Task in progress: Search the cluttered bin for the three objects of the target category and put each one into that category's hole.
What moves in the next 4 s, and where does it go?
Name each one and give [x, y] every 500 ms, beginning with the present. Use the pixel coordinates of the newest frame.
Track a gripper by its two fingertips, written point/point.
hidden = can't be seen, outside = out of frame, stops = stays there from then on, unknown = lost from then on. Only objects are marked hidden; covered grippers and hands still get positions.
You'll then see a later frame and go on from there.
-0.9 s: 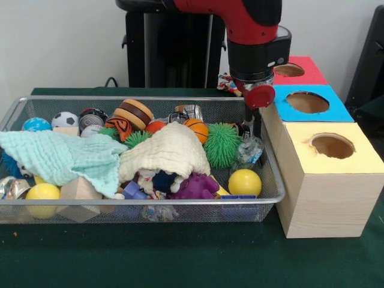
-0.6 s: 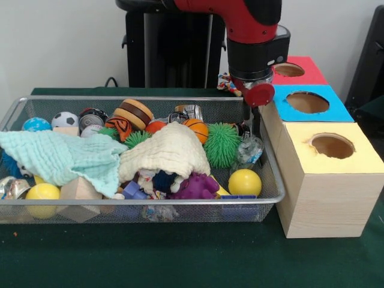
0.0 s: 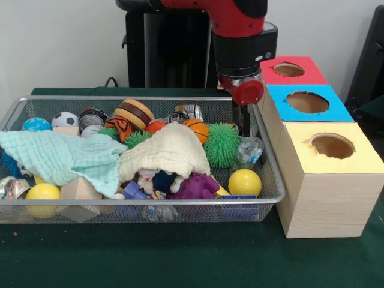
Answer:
crushed clear plastic bottle: [247, 155] [247, 155] [247, 155] [247, 157] [248, 158] [248, 158] [245, 161] [242, 163] [242, 164]
gripper: [244, 132]/[236, 122] [239, 136]/[231, 128] [255, 145]/[245, 138] [266, 148]/[255, 140] [265, 149]/[254, 141] [264, 150]/[253, 143] [261, 155]/[248, 149] [253, 167]/[240, 162] [253, 168]/[240, 163]

